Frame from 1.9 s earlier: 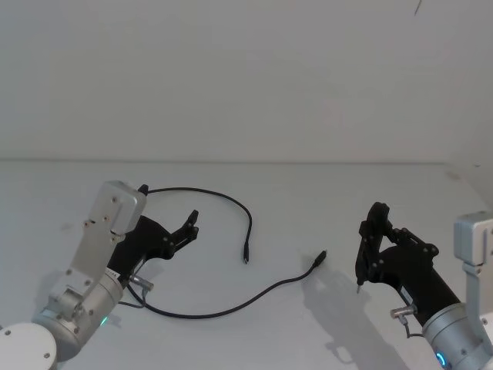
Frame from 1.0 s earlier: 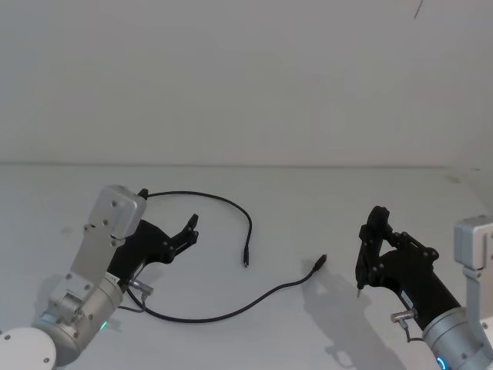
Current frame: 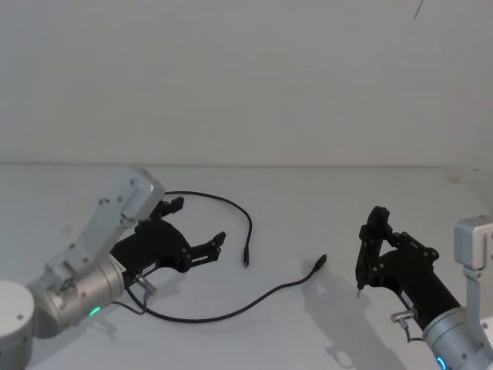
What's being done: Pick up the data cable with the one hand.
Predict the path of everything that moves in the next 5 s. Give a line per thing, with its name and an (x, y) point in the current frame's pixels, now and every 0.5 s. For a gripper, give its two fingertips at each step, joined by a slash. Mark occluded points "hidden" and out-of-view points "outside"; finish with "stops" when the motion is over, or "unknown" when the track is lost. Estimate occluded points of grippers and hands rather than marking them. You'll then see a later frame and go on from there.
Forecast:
black screwdriver: (368, 247) (368, 247) (368, 247) (368, 247) (368, 247) (368, 247) (368, 247) (368, 247) (368, 247) (368, 247) (355, 254)
robot's left gripper: (184, 197)/(224, 233) (211, 217)/(244, 256) (228, 237)/(261, 274) (243, 249)/(275, 286) (253, 260)/(285, 296) (256, 265)/(288, 299) (258, 266)/(289, 300) (265, 273)/(284, 293) (270, 281)/(275, 286) stops

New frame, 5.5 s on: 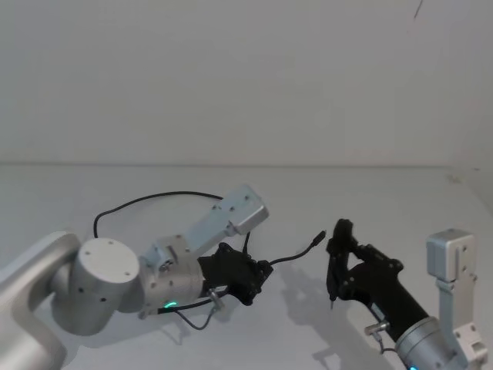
black data cable: (199, 248) (195, 245) (193, 244) (193, 244) (193, 244) (193, 244) (190, 240) (190, 246) stops
black screwdriver: (337, 262) (330, 258) (344, 237) (347, 229) (357, 199) (361, 167) (350, 186) (343, 190) (339, 187) (338, 196) (336, 205)
robot's left gripper: (270, 264)/(271, 267) (258, 254)/(260, 257) (253, 253)/(254, 256) (251, 252)/(253, 255) (251, 252)/(252, 255) (251, 252)/(252, 255) (246, 246)/(248, 249) (244, 261)/(245, 265) (242, 275)/(243, 278) (241, 279)/(242, 282) (241, 280)/(242, 283)
robot's right gripper: (333, 244)/(346, 240) (323, 241)/(337, 235) (337, 223)/(353, 217) (342, 216)/(357, 210) (355, 180)/(371, 176) (362, 150)/(379, 147) (351, 168)/(366, 166) (344, 174)/(360, 171) (339, 173)/(355, 170) (334, 188)/(349, 185) (334, 194)/(349, 191)

